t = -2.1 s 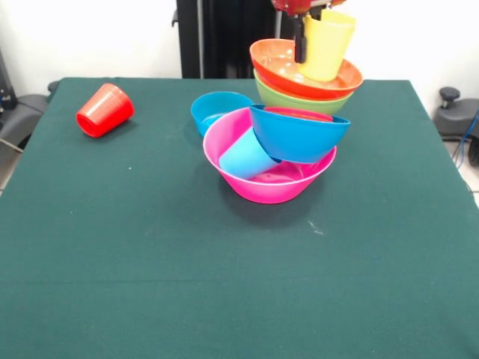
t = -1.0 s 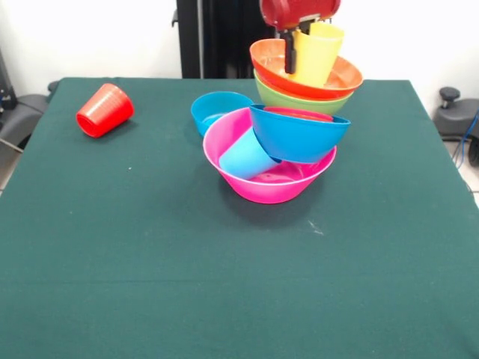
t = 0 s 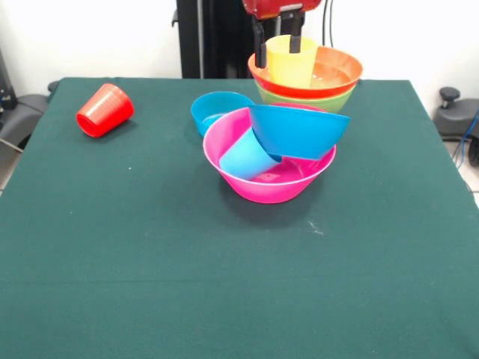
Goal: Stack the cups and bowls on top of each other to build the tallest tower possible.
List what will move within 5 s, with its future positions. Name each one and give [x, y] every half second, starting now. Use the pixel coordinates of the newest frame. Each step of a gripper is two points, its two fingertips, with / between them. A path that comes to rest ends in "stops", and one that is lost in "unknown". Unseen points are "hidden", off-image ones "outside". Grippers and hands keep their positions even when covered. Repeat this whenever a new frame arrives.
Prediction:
gripper: [294, 60]/[270, 65] [297, 43]/[271, 48] [271, 23]/[242, 27] [210, 47]/[178, 51] [173, 103]/[143, 109] [192, 136]/[166, 143] [192, 132]/[167, 140] [171, 128]/[145, 135] [190, 129]/[166, 137] [213, 117]/[191, 126] [220, 108]/[199, 117]

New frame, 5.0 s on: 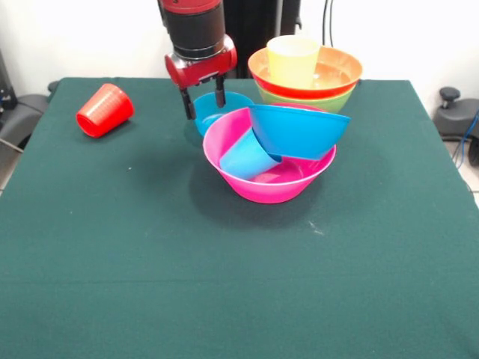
translucent blue bowl: [222, 115] [222, 115] [222, 115] [222, 115] [221, 114] [215, 110] [211, 109] [213, 113] [216, 116] stops
gripper: [220, 108]/[199, 117] [225, 106]/[205, 115] [216, 105]/[196, 113] [211, 103]/[191, 111] [218, 102]/[199, 110] [210, 109]/[190, 117] [207, 110]/[187, 117] [203, 107]/[184, 114] [187, 101]/[167, 107] [185, 101]/[165, 106] [182, 101]/[161, 106]

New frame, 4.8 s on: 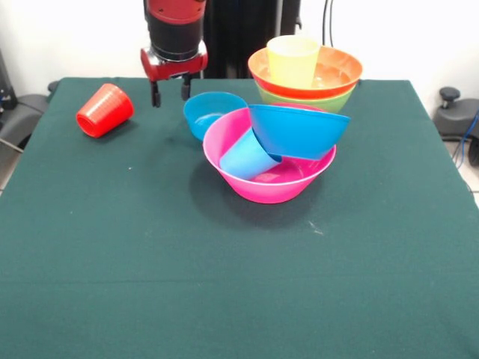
translucent blue bowl: [216, 116] [216, 116] [216, 116] [216, 116] [218, 116] [221, 115] [227, 113] [230, 109] [228, 110] [223, 114] [201, 106]
gripper: [185, 100]/[164, 106] [184, 106]/[163, 111] [190, 110]/[168, 115] [199, 112]/[177, 117] [210, 115]/[188, 121] [223, 126]/[202, 132] [229, 127]/[208, 133] [219, 128]/[205, 132] [209, 130]/[209, 130] [202, 129]/[202, 129] [178, 121]/[178, 121]

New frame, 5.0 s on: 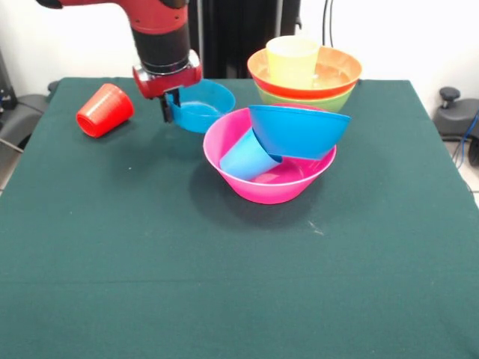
translucent blue bowl: [201, 106] [193, 98] [188, 79] [190, 53] [208, 29] [244, 17] [272, 9] [290, 11] [303, 27] [308, 33] [309, 33]
gripper: [178, 121]/[178, 121] [167, 114]/[167, 114] [160, 98]/[160, 98] [146, 68]/[146, 68] [172, 43]/[172, 43] [214, 36]/[214, 36] [243, 29]/[243, 29] [260, 34]/[260, 34] [275, 52]/[275, 52] [284, 58]/[284, 58] [284, 57]/[284, 57]

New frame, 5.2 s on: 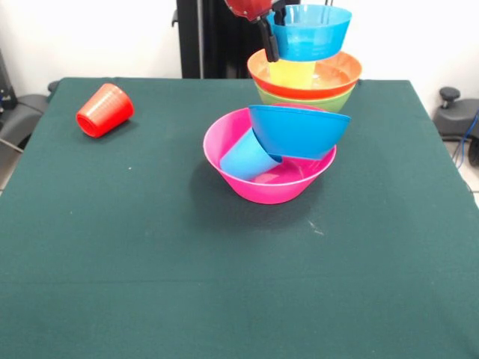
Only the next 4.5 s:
translucent blue bowl: [308, 32] [303, 30] [298, 30] [292, 29] [288, 28] [291, 28] [292, 26] [290, 22] stops
gripper: [282, 56]/[282, 56] [278, 54]/[278, 54] [275, 53]/[275, 53] [266, 52]/[266, 52] [261, 52]/[261, 52] [267, 52]/[267, 52] [271, 51]/[271, 51] [283, 42]/[262, 56] [282, 39]/[260, 53] [281, 32]/[260, 45]

